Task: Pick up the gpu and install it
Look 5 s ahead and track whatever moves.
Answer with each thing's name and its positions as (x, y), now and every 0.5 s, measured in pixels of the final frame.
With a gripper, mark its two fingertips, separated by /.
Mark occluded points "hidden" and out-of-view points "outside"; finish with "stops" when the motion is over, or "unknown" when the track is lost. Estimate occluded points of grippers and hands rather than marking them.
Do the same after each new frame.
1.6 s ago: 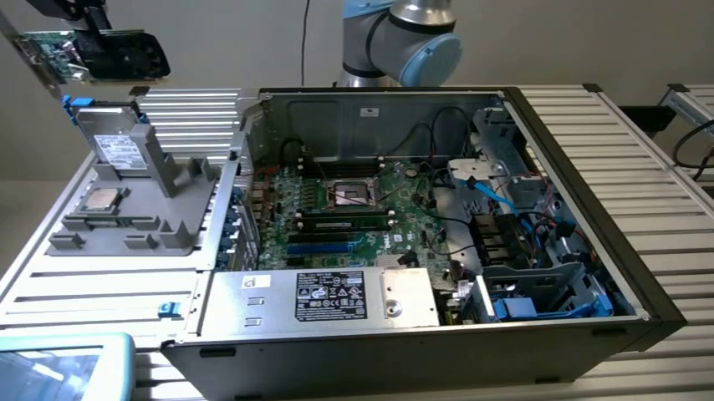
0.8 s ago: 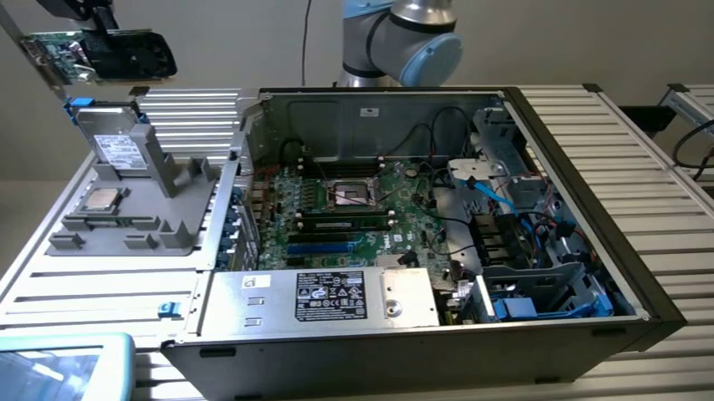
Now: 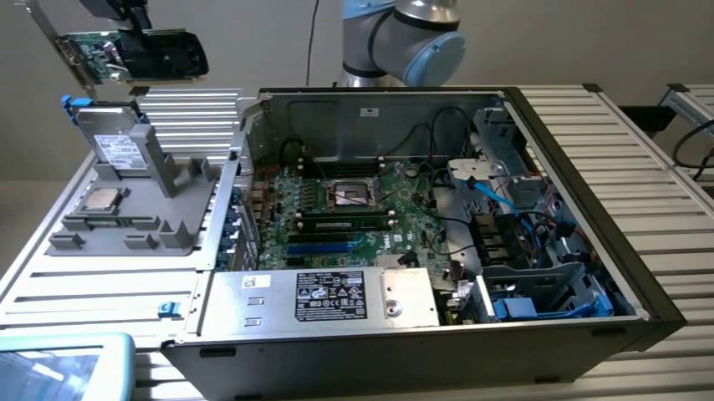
green and black graphics card: (134, 56) (155, 55) (175, 55) (196, 55) (217, 55) (236, 55) (254, 55) (274, 55) (295, 55) (312, 55) (318, 55)
gripper: (145, 40)/(139, 47) (166, 39)/(160, 47) (186, 39)/(181, 47) (207, 39)/(202, 46) (227, 39)/(223, 46) (246, 39)/(243, 46) (266, 38)/(264, 46) (286, 38)/(284, 45) (305, 38)/(304, 45) (324, 38)/(323, 45) (329, 38)/(328, 45)

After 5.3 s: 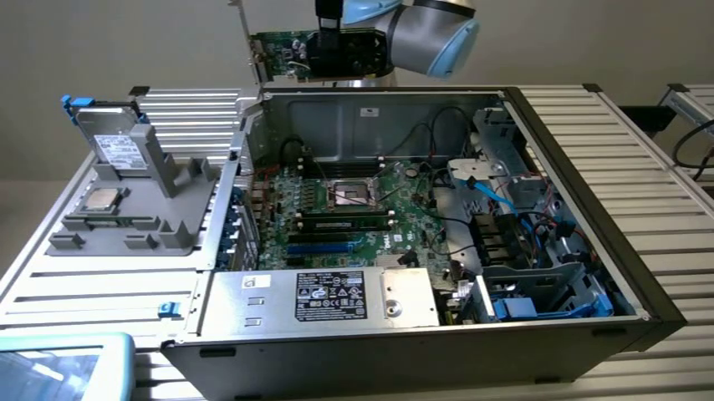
green and black graphics card: (319, 56) (319, 58) (319, 62) (319, 70) (320, 77) (320, 85) (320, 88) (320, 89) (320, 89) (320, 92) (320, 99)
gripper: (329, 38)/(328, 45) (329, 38)/(328, 45) (330, 43)/(329, 51) (331, 50)/(330, 58) (332, 58)/(331, 67) (333, 67)/(332, 76) (333, 71)/(332, 80) (333, 71)/(332, 80) (333, 71)/(332, 80) (333, 72)/(332, 81) (333, 80)/(332, 89)

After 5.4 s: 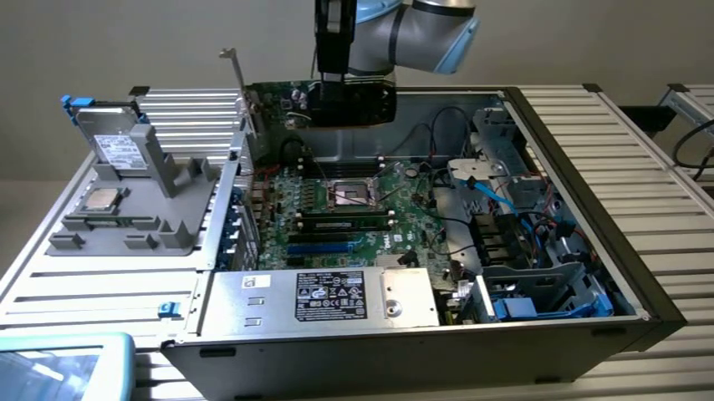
green and black graphics card: (320, 106) (322, 116) (323, 125) (323, 134) (323, 143) (323, 152) (323, 161) (322, 169) (321, 177) (320, 185) (319, 192)
gripper: (333, 87)/(332, 96) (335, 98)/(334, 108) (335, 106)/(334, 116) (335, 116)/(335, 126) (335, 126)/(335, 136) (336, 136)/(335, 146) (335, 145)/(334, 156) (333, 152)/(333, 163) (331, 166)/(330, 177) (330, 173)/(329, 184) (329, 178)/(329, 189)

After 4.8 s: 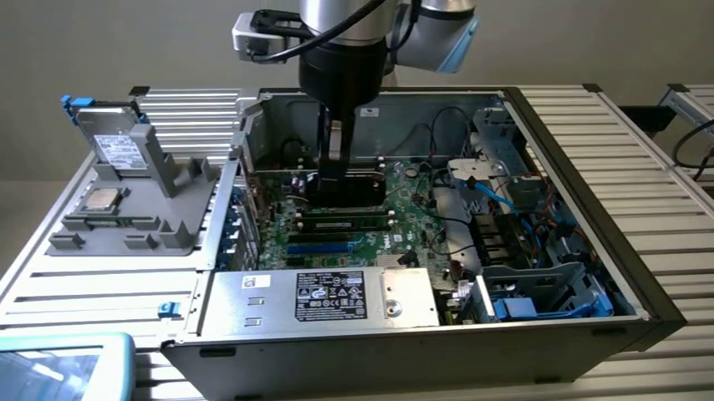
green and black graphics card: (319, 189) (319, 195) (319, 198) (318, 200) (317, 203) (317, 208) (317, 213) (317, 216) (316, 220) stops
gripper: (329, 176)/(329, 187) (330, 182)/(329, 193) (330, 184)/(330, 195) (328, 186)/(328, 197) (328, 188)/(328, 199) (329, 194)/(329, 205) (329, 201)/(329, 212) (329, 202)/(329, 213) (328, 207)/(328, 218) (328, 212)/(327, 223) (328, 214)/(327, 224)

